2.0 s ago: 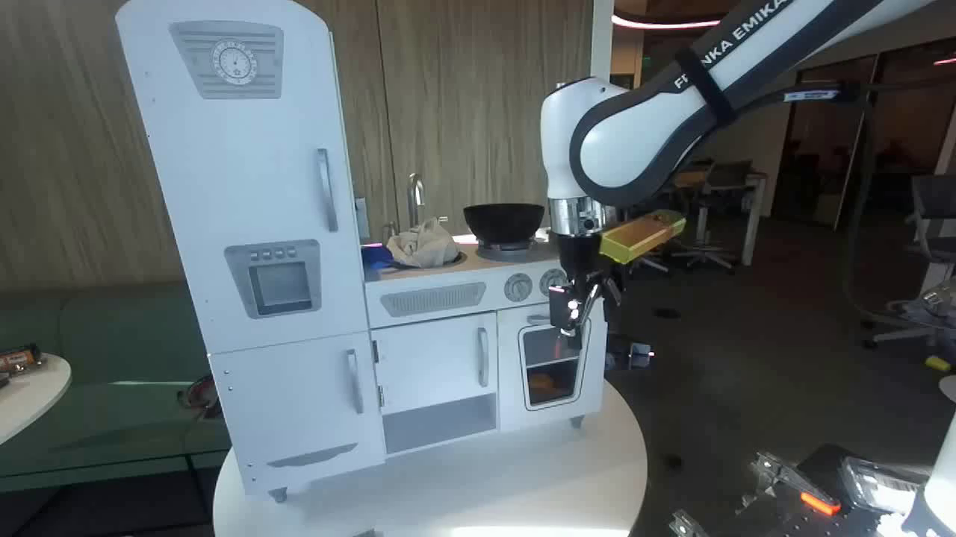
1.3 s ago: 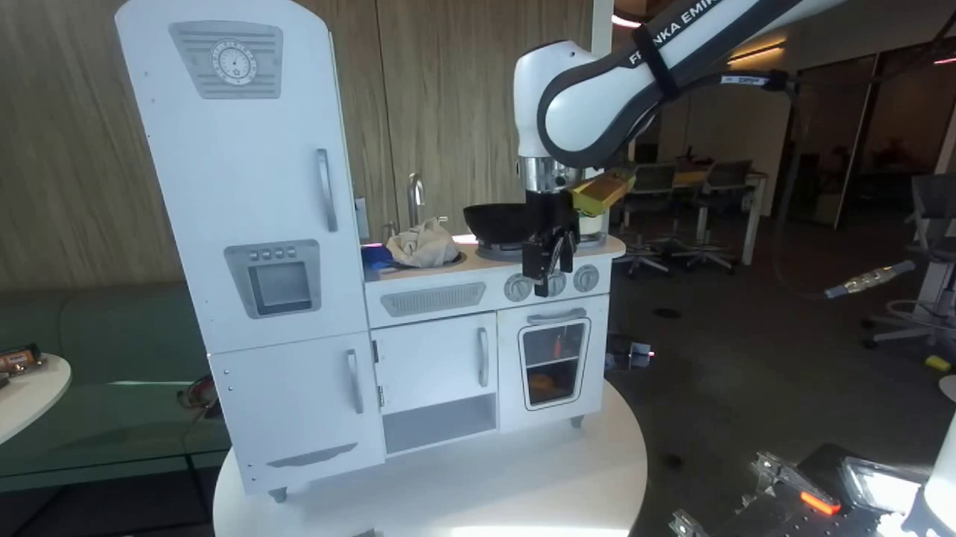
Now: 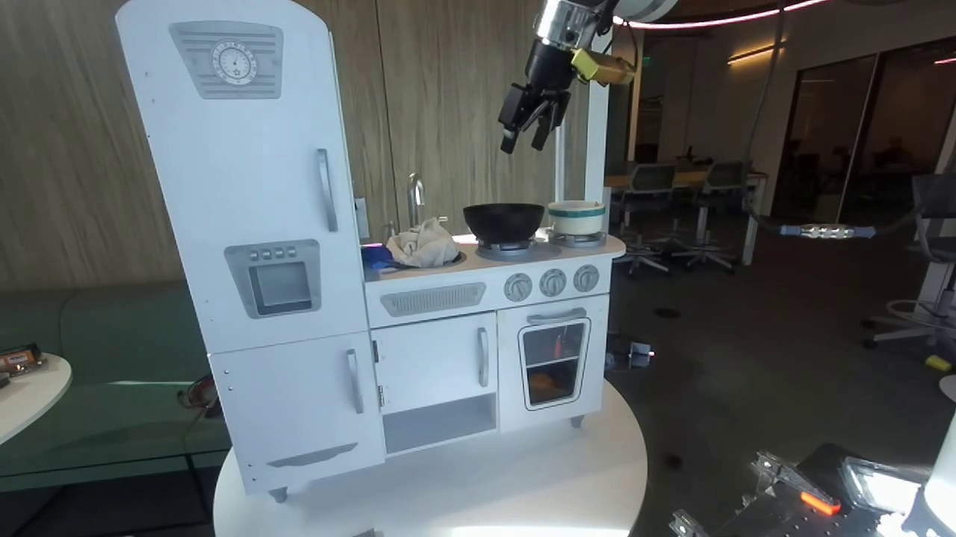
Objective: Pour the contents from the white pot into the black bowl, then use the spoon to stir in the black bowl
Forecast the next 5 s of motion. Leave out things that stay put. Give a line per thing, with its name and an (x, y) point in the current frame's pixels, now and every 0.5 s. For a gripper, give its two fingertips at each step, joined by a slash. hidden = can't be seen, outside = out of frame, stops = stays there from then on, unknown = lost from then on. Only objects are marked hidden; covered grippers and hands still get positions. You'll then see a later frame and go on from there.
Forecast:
white pot with teal stripe: (575, 218) (575, 218) (575, 218) (575, 218) (575, 218) (574, 218) (570, 215) (572, 205) (567, 171) (550, 148) (524, 152)
gripper: (536, 148)/(508, 152) (610, 147)/(577, 145) (630, 185)/(593, 179) (621, 204)/(583, 198) (621, 208)/(585, 203) (607, 211)/(592, 209) (597, 214)/(595, 213) (599, 207)/(597, 207) (606, 159)/(604, 159) (578, 119)/(576, 120) (545, 124)/(543, 126)

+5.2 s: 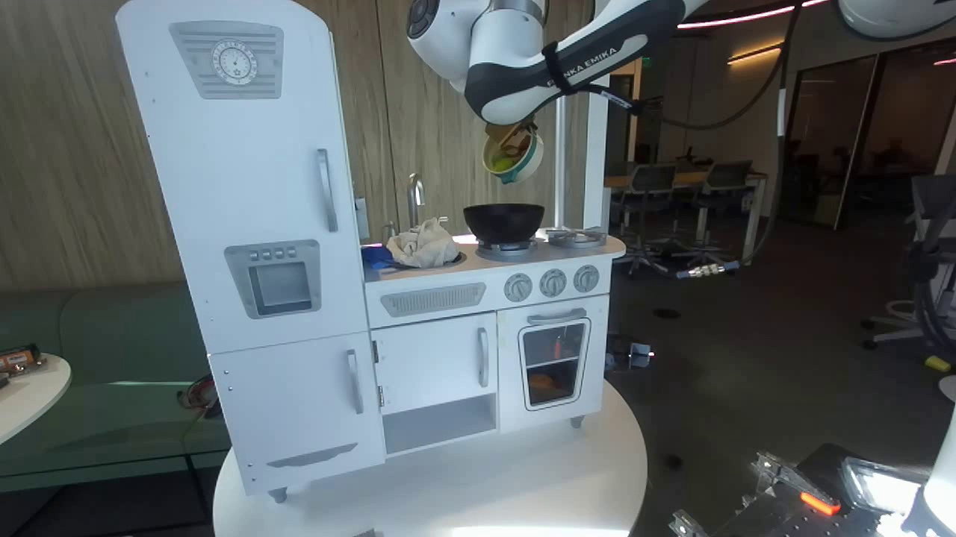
white pot with teal stripe: (514, 154) (512, 158) (510, 161) (507, 162) (496, 156) (498, 154) (504, 150) (505, 141) (505, 139) (504, 130) (503, 103)
green toy vegetable: (503, 163) (501, 168) (503, 175) (506, 182) hidden (492, 169) (497, 164) (495, 153) (494, 151) (490, 144) (493, 260)
gripper: (533, 124)/(532, 126) (521, 129)/(520, 131) (517, 125)/(517, 127) (507, 126)/(506, 129) (490, 116)/(490, 118) (498, 132)/(498, 135) (495, 118)/(496, 120) (495, 93)/(496, 95) (493, 107)/(493, 109) (487, 98)/(488, 101) (475, 27)/(476, 31)

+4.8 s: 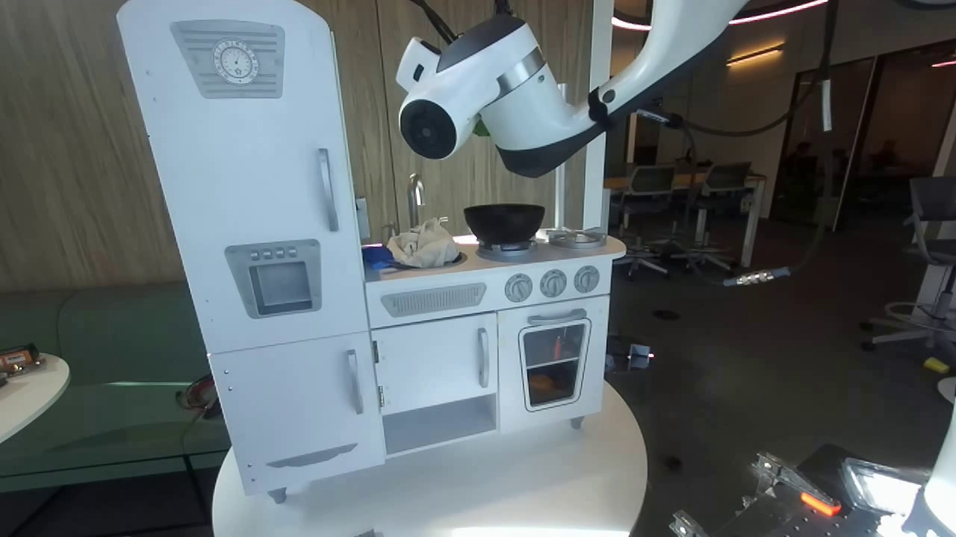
white pot with teal stripe: (502, 113) (506, 90) (521, 116) (530, 136) (572, 150) (581, 170) (581, 172) (588, 178) (578, 197) (579, 215) (574, 218)
green toy vegetable: (484, 127) (496, 440) (393, 474) (362, 482) stops
tan toy food piece: hidden (457, 462) (445, 506) stops
tan toy food piece: hidden (447, 274) (388, 490) stops
gripper: (477, 60)/(478, 63) (495, 28)/(496, 31) (518, 73)/(518, 76) (532, 94)/(531, 97) (598, 121)/(596, 123) (604, 151)/(602, 152) (621, 154)/(618, 155) (603, 174)/(601, 174) (604, 189)/(602, 189) (605, 207)/(603, 208) (603, 208)/(591, 211)

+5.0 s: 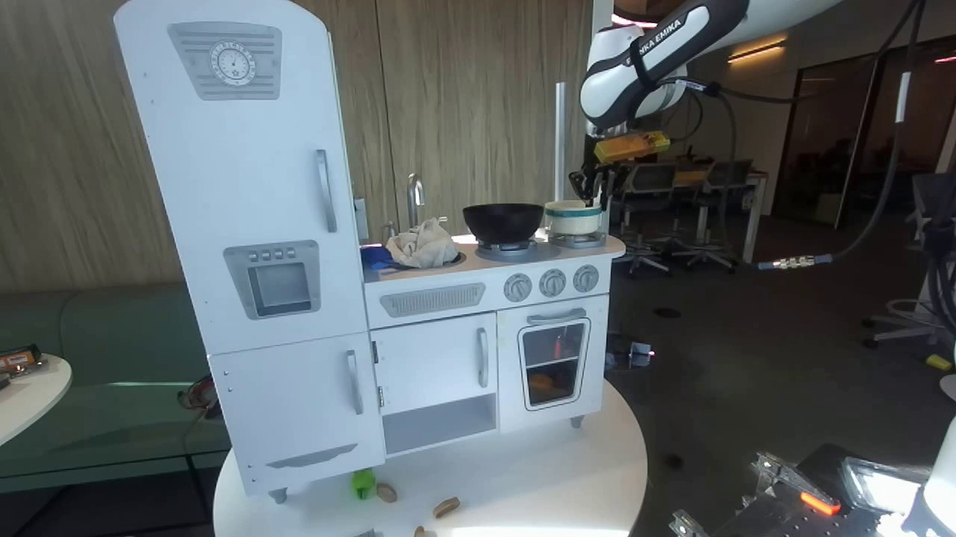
metal spoon: (415, 265) (415, 265) (415, 265) (415, 265) (415, 265) (415, 265) (415, 265) (415, 265) (416, 248) (417, 225) (421, 192)
gripper: (603, 208)/(591, 211) (602, 174)/(572, 187) (560, 159)/(534, 179) (513, 177)/(499, 202) (455, 220)/(456, 244) (412, 232)/(417, 257) (394, 242)/(398, 265) (387, 248)/(389, 270) (386, 258)/(386, 267) (385, 240)/(385, 241) (388, 167)/(387, 168)

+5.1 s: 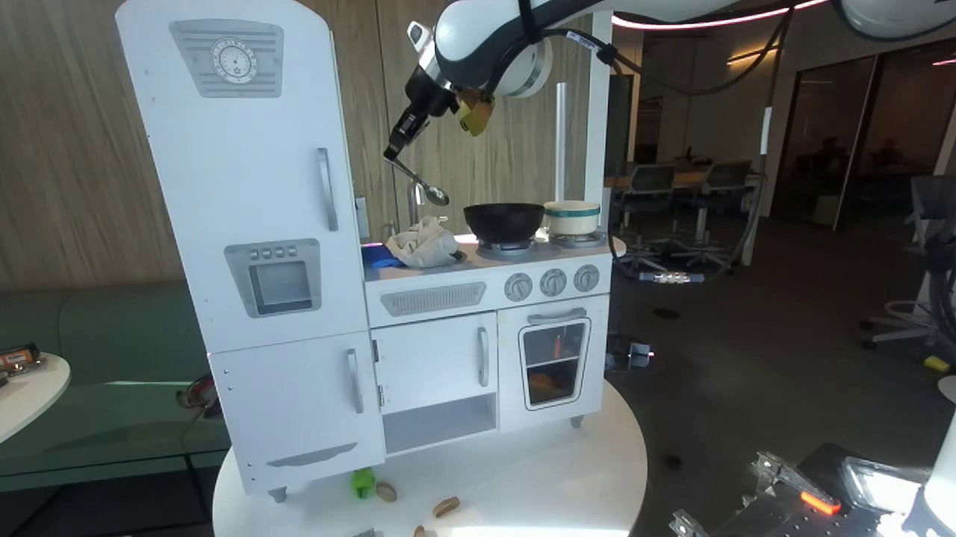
metal spoon: (423, 183) (451, 153) (471, 159) (475, 182) (480, 206) (490, 211) (496, 195) (471, 201) (478, 203) (488, 199) (481, 194)
gripper: (391, 157)/(390, 157) (435, 105)/(433, 105) (468, 118)/(467, 118) (500, 167)/(498, 167) (468, 178)/(467, 178) (474, 186)/(472, 186) (474, 169)/(473, 169) (450, 176)/(449, 177) (457, 178)/(455, 178) (469, 175)/(468, 175) (456, 169)/(455, 170)

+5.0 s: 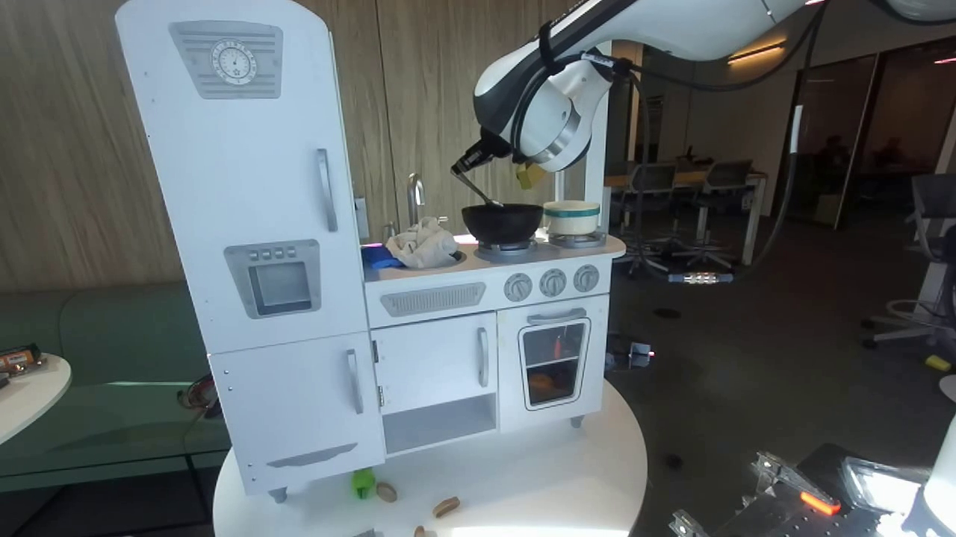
metal spoon: (481, 194) (457, 185) (450, 179) (427, 183) (431, 212) (441, 237) (433, 248) (424, 247) (414, 267) stops
gripper: (456, 169)/(455, 170) (430, 153)/(429, 154) (423, 147)/(422, 148) (394, 144)/(393, 144) (407, 178)/(406, 179) (415, 211)/(415, 211) (397, 225)/(397, 226) (391, 223)/(391, 224) (391, 213)/(393, 220) (407, 175)/(403, 191) (436, 181)/(424, 201)

